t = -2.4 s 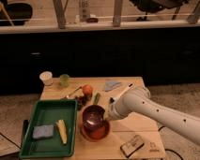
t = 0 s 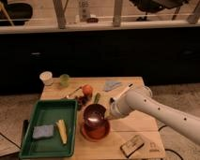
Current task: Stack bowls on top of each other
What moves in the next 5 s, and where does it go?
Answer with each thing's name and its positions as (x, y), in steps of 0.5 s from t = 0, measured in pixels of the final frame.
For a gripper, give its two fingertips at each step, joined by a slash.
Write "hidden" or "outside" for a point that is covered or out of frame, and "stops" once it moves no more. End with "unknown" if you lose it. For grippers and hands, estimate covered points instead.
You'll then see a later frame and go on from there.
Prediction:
dark purple bowl: (95, 116) (95, 116) (96, 117) (96, 120) (96, 121) (99, 124) stops
robot's right gripper: (108, 119)/(106, 119) (108, 119)/(106, 119) (108, 121)/(107, 120) (110, 124)/(106, 123) (116, 125)/(100, 122) (119, 125)/(99, 121) (120, 124)/(101, 120) (121, 124)/(102, 119) (121, 123)/(102, 117) stops

